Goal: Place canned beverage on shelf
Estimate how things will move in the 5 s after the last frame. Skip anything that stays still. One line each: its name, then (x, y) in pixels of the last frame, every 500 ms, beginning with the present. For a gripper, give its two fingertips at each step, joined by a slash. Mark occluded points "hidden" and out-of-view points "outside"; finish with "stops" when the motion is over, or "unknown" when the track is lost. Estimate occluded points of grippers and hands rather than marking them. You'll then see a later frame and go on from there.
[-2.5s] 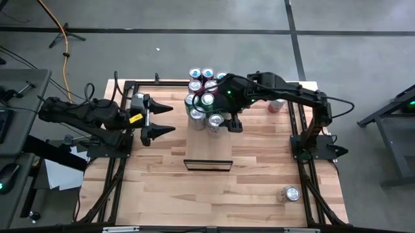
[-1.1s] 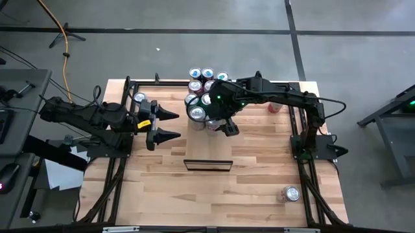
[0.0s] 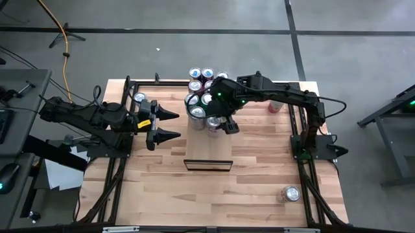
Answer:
robot's left gripper: (180, 117)/(179, 132) (180, 117)/(179, 132) (180, 119)/(179, 134) (175, 114)/(174, 131) (171, 111)/(169, 128) stops
robot's right gripper: (216, 129)/(211, 114) (215, 131)/(211, 117) (215, 132)/(212, 119) (211, 126)/(217, 115) (210, 117)/(220, 109) (210, 118)/(220, 110) (210, 120)/(220, 111) (211, 120)/(220, 110) (209, 121)/(219, 106) (209, 108)/(215, 90) (214, 125)/(209, 106)

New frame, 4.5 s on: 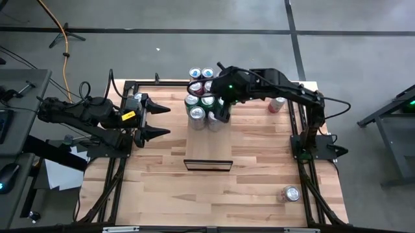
robot's right gripper: (209, 108)/(215, 90) (214, 125)/(209, 106) (219, 127)/(212, 109) (218, 120)/(214, 108) (215, 123)/(216, 110) (215, 120)/(216, 107) stops

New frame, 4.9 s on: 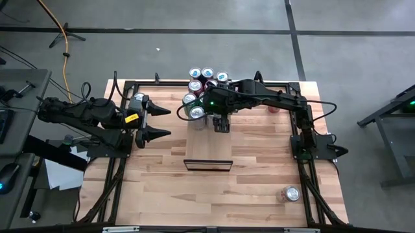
robot's left gripper: (171, 113)/(170, 129) (171, 113)/(170, 129) (172, 114)/(171, 130) (180, 96)/(185, 109) (172, 101)/(172, 101) (174, 102)/(174, 102) (181, 104)/(181, 104) (185, 104)/(185, 104) (182, 100)/(182, 100) (179, 94)/(179, 94) (176, 90)/(176, 90)
robot's right gripper: (214, 119)/(215, 106) (214, 125)/(215, 107) (226, 118)/(229, 99) (246, 122)/(249, 104) (250, 116)/(252, 115) (244, 115)/(244, 115) (243, 114)/(243, 114) (244, 112)/(244, 112) (249, 91)/(249, 91) (238, 93)/(238, 93) (237, 91)/(237, 91)

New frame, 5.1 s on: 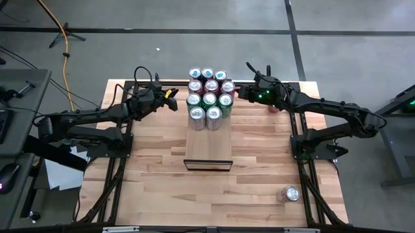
robot's left gripper: (176, 89)/(176, 89) (176, 89)/(176, 89) (177, 87)/(177, 87) (162, 87)/(162, 87) (162, 86)/(162, 86) (162, 83)/(162, 83) (162, 84)/(162, 84) (162, 88)/(162, 88) (162, 88)/(162, 88) (162, 88)/(162, 88) (166, 91)/(166, 91)
robot's right gripper: (236, 91)/(236, 91) (231, 92)/(231, 92) (240, 86)/(240, 86) (249, 83)/(249, 83) (247, 108)/(243, 101) (268, 141)/(266, 133) (283, 174)/(300, 169) (283, 192)/(302, 188) (284, 194)/(303, 188) (282, 202)/(299, 195) (281, 203)/(296, 197)

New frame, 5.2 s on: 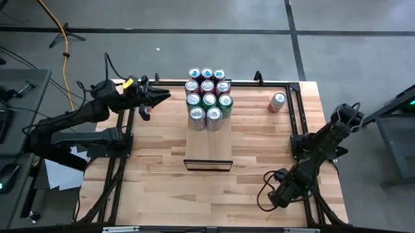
silver can with red lettering: (289, 194) hidden (245, 170) (234, 162) (223, 155) (211, 151) (196, 157) (182, 164) (180, 172) (189, 166) (191, 161)
robot's left gripper: (169, 92)/(169, 92) (173, 103)/(170, 111) (199, 126)/(193, 141) (213, 142)/(207, 156) (218, 145)/(213, 158) (216, 145)/(213, 152) (202, 127)/(201, 135) (180, 153)/(173, 159) (185, 170)/(178, 173) (193, 165)/(187, 168) (196, 158)/(190, 161)
robot's right gripper: (283, 201)/(295, 196) (282, 204)/(293, 197) (255, 180)/(262, 170) (231, 158)/(236, 146) (223, 157)/(226, 143) (221, 153)/(224, 139) (222, 157)/(225, 139) (211, 158)/(211, 137) (201, 165)/(195, 143) (203, 174)/(194, 152) (199, 173)/(190, 152)

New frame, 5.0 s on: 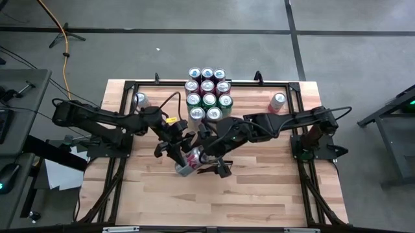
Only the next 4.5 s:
silver can with red lettering: (191, 161) (197, 161) (223, 163) (237, 153) (231, 143) (227, 137) stops
robot's left gripper: (196, 158)/(190, 161) (197, 157)/(191, 160) (199, 149)/(190, 154) (176, 111)/(166, 126) (159, 93)/(157, 111) (168, 98)/(167, 115) (168, 98)/(167, 115) (163, 94)/(163, 111) (163, 103)/(164, 117) (168, 114)/(167, 122)
robot's right gripper: (199, 173)/(190, 152) (197, 169)/(191, 153) (227, 173)/(223, 159) (235, 155)/(238, 141) (227, 147)/(232, 134) (222, 141)/(227, 129) (219, 144)/(224, 127) (226, 140)/(230, 121) (252, 150)/(253, 139) (235, 160)/(235, 159)

